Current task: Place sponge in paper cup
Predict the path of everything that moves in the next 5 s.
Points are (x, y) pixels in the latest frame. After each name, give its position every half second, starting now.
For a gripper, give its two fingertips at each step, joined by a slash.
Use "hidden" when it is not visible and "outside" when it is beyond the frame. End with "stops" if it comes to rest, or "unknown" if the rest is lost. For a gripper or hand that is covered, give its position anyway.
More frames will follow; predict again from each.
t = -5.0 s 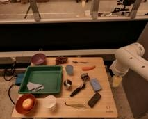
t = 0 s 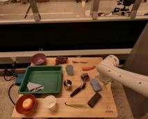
blue sponge: (96, 85) (96, 84) (95, 84) (95, 84) (95, 84) (95, 83) (95, 83) (95, 83) stops
robot gripper: (108, 90)/(97, 79) (107, 89)/(97, 79) (106, 89)/(97, 79) (105, 88)/(96, 79) (104, 88)/(96, 80) (103, 87)/(96, 80) (102, 86)/(96, 80) (101, 86)/(96, 80) (100, 85)/(95, 80) (99, 85)/(95, 80) (98, 84)/(95, 80)

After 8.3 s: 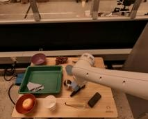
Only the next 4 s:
blue sponge: (75, 86) (69, 87) (63, 89) (61, 88) (58, 88) (56, 90) (53, 96) (51, 99) (50, 100)
robot gripper: (79, 88)/(76, 83) (74, 90)/(70, 85) (67, 91)/(64, 86) (65, 90)/(62, 85) (63, 89)/(61, 85) (62, 90)/(60, 86) (60, 93)/(58, 90) (58, 95)/(56, 92) (57, 96)/(55, 93)

